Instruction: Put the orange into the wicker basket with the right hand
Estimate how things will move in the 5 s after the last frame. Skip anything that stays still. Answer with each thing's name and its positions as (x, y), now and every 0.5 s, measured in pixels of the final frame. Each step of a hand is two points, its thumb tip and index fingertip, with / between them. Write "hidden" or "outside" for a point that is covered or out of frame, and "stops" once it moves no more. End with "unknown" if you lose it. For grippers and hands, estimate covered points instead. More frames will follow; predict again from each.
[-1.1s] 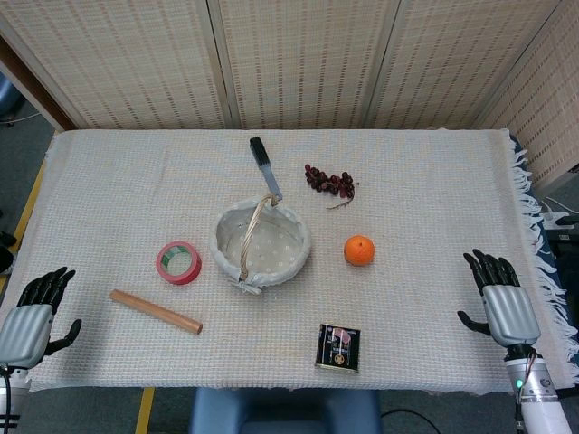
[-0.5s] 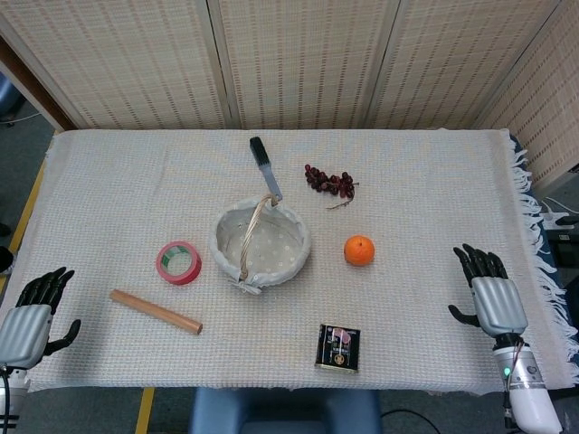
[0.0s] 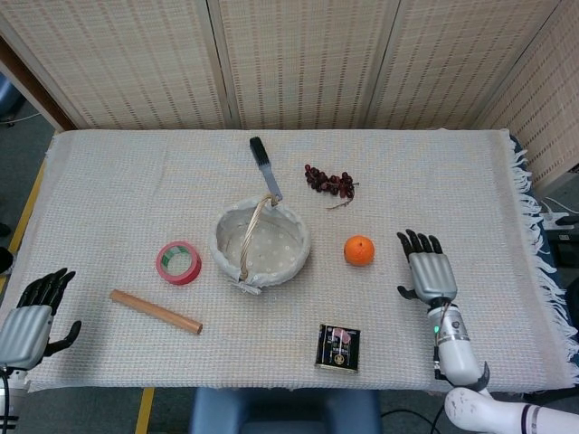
orange: (359, 250) (359, 250) (358, 251) (348, 251) (312, 239) (290, 236) (278, 234) (269, 242) (267, 235) (258, 238) (258, 241)
cloth-lined wicker basket: (261, 243) (261, 243) (261, 243) (260, 243) (256, 243) (246, 243) stops
right robot hand: (399, 287)/(397, 232) (359, 275)/(357, 224) (342, 268)/(343, 218) (332, 261)/(334, 212) (295, 249)/(295, 207) (273, 246)/(273, 210) (261, 243)/(261, 213) (253, 252)/(252, 226) (263, 246)/(258, 195) (319, 257)/(316, 204) (394, 272)/(393, 218)

